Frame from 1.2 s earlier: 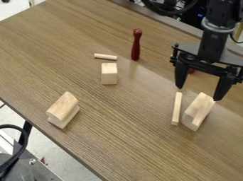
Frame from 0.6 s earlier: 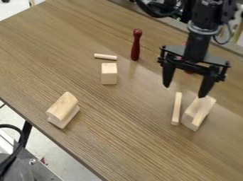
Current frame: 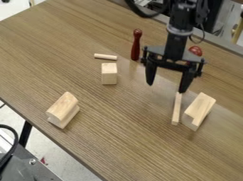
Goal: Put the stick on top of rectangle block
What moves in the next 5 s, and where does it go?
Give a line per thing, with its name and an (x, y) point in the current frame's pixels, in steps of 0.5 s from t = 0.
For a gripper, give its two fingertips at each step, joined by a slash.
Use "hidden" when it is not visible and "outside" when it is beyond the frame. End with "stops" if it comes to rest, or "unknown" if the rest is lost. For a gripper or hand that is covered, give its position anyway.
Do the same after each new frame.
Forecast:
square wooden stick: (177, 108) (175, 108) (173, 107) (173, 110) (172, 113) (175, 115) (180, 108) (187, 100) (194, 101) (195, 105) (195, 105)
square wooden stick: (204, 112) (204, 112) (204, 112) (204, 112) (204, 112) (204, 112) (204, 112) (204, 112) (204, 112) (204, 113) (209, 117)
black robot gripper: (150, 85)/(181, 93) (155, 96)/(184, 105) (160, 95)/(184, 103) (166, 98)/(182, 103) (171, 101)/(180, 104) (176, 103)/(184, 109) (182, 95)/(190, 100) (188, 88)/(198, 91) (197, 90)/(206, 93) (196, 93)/(207, 97) (190, 92)/(211, 100)

